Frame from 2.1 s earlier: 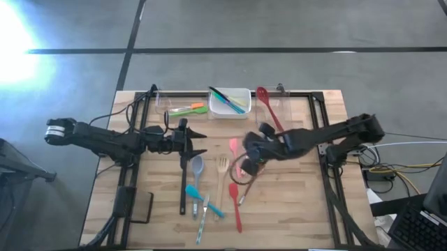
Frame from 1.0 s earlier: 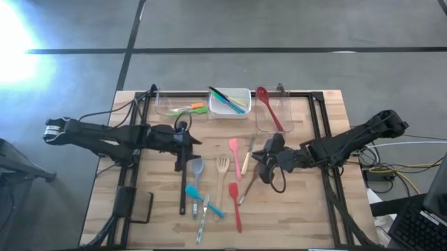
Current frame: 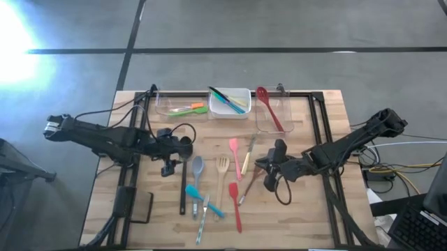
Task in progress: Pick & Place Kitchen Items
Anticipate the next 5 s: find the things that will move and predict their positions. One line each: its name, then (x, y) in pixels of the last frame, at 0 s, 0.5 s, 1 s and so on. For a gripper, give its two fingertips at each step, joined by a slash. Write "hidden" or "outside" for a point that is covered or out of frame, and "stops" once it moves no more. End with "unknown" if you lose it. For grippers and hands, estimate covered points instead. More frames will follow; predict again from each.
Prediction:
robot's left gripper: (181, 150)/(182, 162) (173, 159)/(175, 170) (173, 167)/(179, 173) (174, 169)/(180, 175) (176, 169)/(183, 175) (178, 170)/(184, 175) (178, 170)/(184, 176) (177, 171)/(183, 177) (177, 168)/(185, 172) (181, 169)/(189, 174) (183, 168)/(191, 173)
robot's right gripper: (255, 164)/(256, 162) (255, 163)/(255, 162) (256, 165)/(257, 164) (256, 165)/(256, 163) (256, 165)/(256, 163) (257, 165)/(257, 163) (257, 165)/(257, 163) (261, 176)/(262, 174) (261, 173)/(262, 172) stops

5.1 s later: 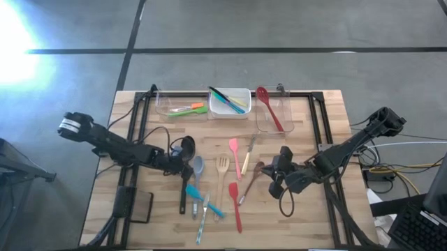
black serving spoon: (185, 171) (184, 170) (176, 168) (179, 162) (188, 147) (195, 139) (200, 137) (206, 137) (209, 139) (212, 140) (247, 113)
robot's left gripper: (183, 168)/(191, 172) (179, 166)/(185, 170) (177, 166)/(178, 167) (184, 159)/(185, 159) (192, 147)/(193, 148) (204, 141)/(204, 142) (206, 141)/(206, 142) (215, 142)/(214, 143) (216, 143)/(216, 144) (220, 145)/(219, 147) (216, 132)/(215, 143)
robot's right gripper: (261, 170)/(261, 169) (261, 171)/(261, 169) (261, 171)/(261, 169) (261, 171)/(261, 169) (261, 169)/(261, 167) (243, 163)/(243, 161) (227, 156)/(228, 152) (207, 157)/(209, 147) (202, 151)/(204, 143) (205, 146)/(205, 145) (244, 124)/(244, 123)

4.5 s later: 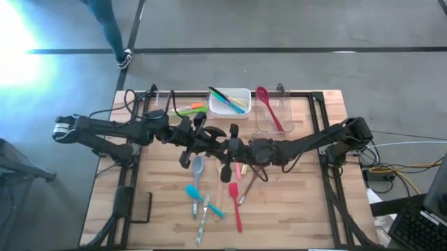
black serving spoon: (212, 140) (247, 113) (263, 89) (264, 89) (264, 94) (265, 97) (264, 99) stops
robot's left gripper: (220, 145)/(219, 147) (216, 132)/(215, 143) (215, 133)/(214, 146) (214, 135)/(214, 148) (208, 134)/(208, 146) (206, 133)/(206, 144) (206, 133)/(206, 144) (204, 132)/(204, 144) (195, 144)/(196, 154) (190, 153)/(192, 162) (185, 159)/(188, 167)
robot's right gripper: (205, 146)/(205, 145) (244, 124)/(244, 123) (263, 97)/(264, 97) (263, 96)/(263, 96) (264, 103)/(264, 103) (265, 107)/(265, 106) (263, 106)/(267, 104) (262, 101)/(267, 98) (257, 115)/(259, 110) (257, 142)/(258, 137) (259, 162)/(260, 158)

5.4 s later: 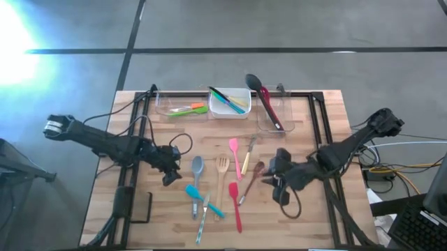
robot's left gripper: (180, 169)/(182, 177) (177, 176)/(179, 185) (175, 181)/(176, 189) (172, 179)/(174, 187) (171, 179)/(173, 187) (171, 179)/(173, 187) (171, 179)/(173, 187) (174, 172)/(177, 180) (181, 167)/(182, 177) stops
robot's right gripper: (262, 181)/(262, 177) (253, 192)/(254, 188) (247, 200)/(248, 196) (250, 195)/(252, 192) (245, 183)/(247, 180) (244, 178)/(246, 176) (243, 175)/(245, 172) (250, 182)/(254, 181) (252, 189)/(258, 188) (247, 181)/(254, 181) (252, 182)/(259, 182)

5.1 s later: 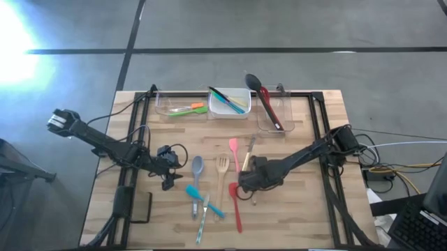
dark brown wooden spoon: (254, 179) (258, 178) (262, 177) (266, 178) (269, 177) (269, 146) (268, 114) (268, 97) (269, 100) (269, 103) (269, 104)
robot's right gripper: (255, 182)/(263, 182) (262, 179)/(269, 178) (262, 185)/(269, 183) (269, 186)/(269, 186) (271, 186)/(272, 186) (276, 154)/(277, 154) (273, 107)/(274, 107) (273, 102)/(273, 102) (273, 111)/(273, 111) (267, 105)/(271, 103) (263, 100)/(268, 98)

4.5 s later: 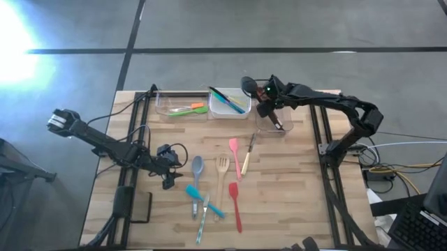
robot's left gripper: (182, 165)/(183, 175) (182, 166)/(184, 176) (182, 166)/(184, 176) (182, 167)/(183, 176) (182, 167)/(184, 177) (186, 172)/(186, 181) (195, 177)/(194, 185) (203, 182)/(203, 190) (206, 187)/(207, 194) (208, 189)/(208, 196) (209, 194)/(209, 201)
robot's right gripper: (267, 105)/(271, 103) (263, 100)/(268, 98) (251, 125)/(256, 122) (244, 149)/(250, 146) (224, 182)/(227, 178) (228, 187)/(231, 183) (256, 172)/(259, 169) (264, 166)/(268, 162) stops

